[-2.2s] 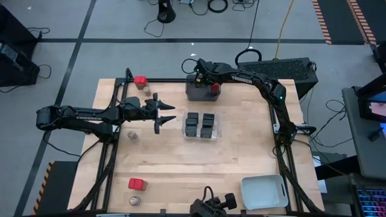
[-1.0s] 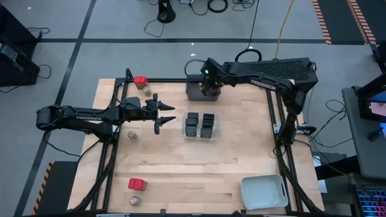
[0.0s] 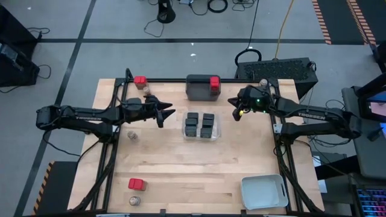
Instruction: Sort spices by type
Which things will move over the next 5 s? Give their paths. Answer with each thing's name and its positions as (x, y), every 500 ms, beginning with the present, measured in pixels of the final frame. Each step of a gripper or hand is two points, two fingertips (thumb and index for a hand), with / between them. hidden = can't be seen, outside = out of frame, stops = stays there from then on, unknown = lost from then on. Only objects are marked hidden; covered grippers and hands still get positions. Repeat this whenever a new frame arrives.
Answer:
robot's left gripper: (173, 105)/(176, 110) (164, 96)/(169, 102) (152, 93)/(156, 99) (155, 122)/(154, 130) (152, 139)/(150, 147) (156, 158)/(153, 167) (144, 170)/(142, 180) (141, 174)/(139, 183) (142, 174)/(139, 183) (139, 178)/(136, 187) (138, 179)/(135, 188)
robot's right gripper: (228, 100)/(228, 100) (225, 98)/(225, 98) (221, 91)/(221, 90) (218, 99)/(219, 97) (216, 106)/(217, 102) (216, 113)/(216, 108) stops

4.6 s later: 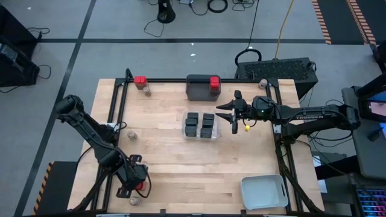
robot's left gripper: (139, 178)/(136, 187) (138, 179)/(135, 188) (138, 180)/(135, 189) (141, 176)/(138, 186) (150, 174)/(147, 184) (150, 172)/(148, 182) (151, 171)/(149, 183) (147, 173)/(144, 186) (144, 175)/(142, 188) (141, 178)/(139, 191) (139, 176)/(137, 190)

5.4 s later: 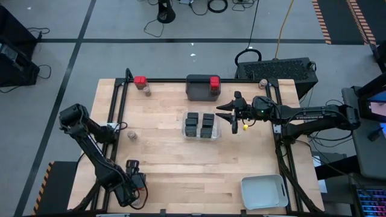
red-lidded spice jar: (136, 189) (136, 186) (161, 150) (182, 115) (196, 87) (200, 78) (198, 82) (195, 83) (194, 83) (196, 83) (198, 85)
robot's left gripper: (139, 177)/(137, 189) (139, 174)/(137, 184) (160, 141)/(160, 151) (178, 92)/(181, 100) (191, 74)/(197, 78) (198, 76)/(205, 77) (195, 77)/(202, 76) (189, 79)/(197, 79) (188, 79)/(196, 78) (193, 79)/(200, 78) (196, 82)/(203, 81)
robot's right gripper: (216, 113)/(216, 108) (216, 113)/(216, 108) (217, 116)/(217, 111) (219, 106)/(221, 102) (223, 97)/(225, 93) stops

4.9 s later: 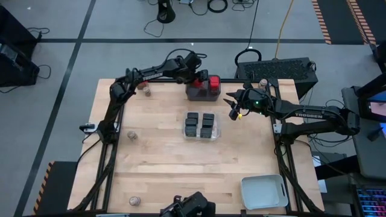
red-lidded spice jar: (198, 85) (200, 87) (202, 87) (203, 87) (203, 86) (203, 86) (204, 86) (206, 86) stops
robot's left gripper: (196, 81)/(203, 80) (195, 82)/(203, 82) (196, 82)/(205, 81) (195, 78)/(203, 79) (196, 80)/(196, 80) (195, 80)/(195, 80) (195, 82)/(195, 82) (198, 85)/(198, 85) (200, 87)/(200, 87) (199, 90)/(199, 90) (203, 93)/(204, 93)

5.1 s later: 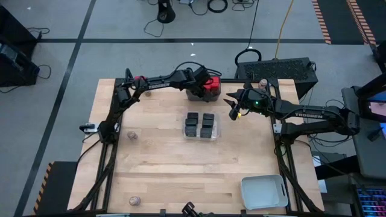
robot's left gripper: (204, 93)/(204, 93) (204, 91)/(204, 91) (204, 88)/(204, 88) (207, 87)/(207, 87) (201, 84)/(201, 84) (198, 80)/(198, 80) (199, 83)/(199, 83) (201, 85)/(201, 85) (197, 76)/(197, 76) (164, 67)/(164, 67) (137, 70)/(137, 70)

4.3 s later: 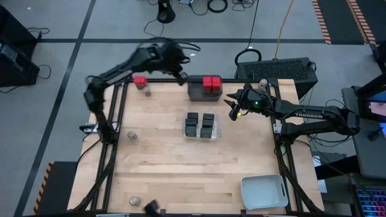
tattooed human hand: outside outside (115, 215)/(108, 207) (117, 210)/(110, 201) (118, 205)/(111, 195) (118, 199)/(111, 188) (120, 197)/(114, 184) (122, 196)/(116, 183) (121, 194)/(115, 181) stops
robot's left gripper: (182, 69)/(182, 69) (145, 74)/(145, 74) (140, 72)/(140, 72) (144, 76)/(144, 77) (143, 73)/(143, 80) (144, 70)/(146, 76) (144, 74)/(144, 81) (145, 72)/(144, 78) (143, 71)/(143, 77) (143, 70)/(143, 81) (142, 75)/(141, 85)

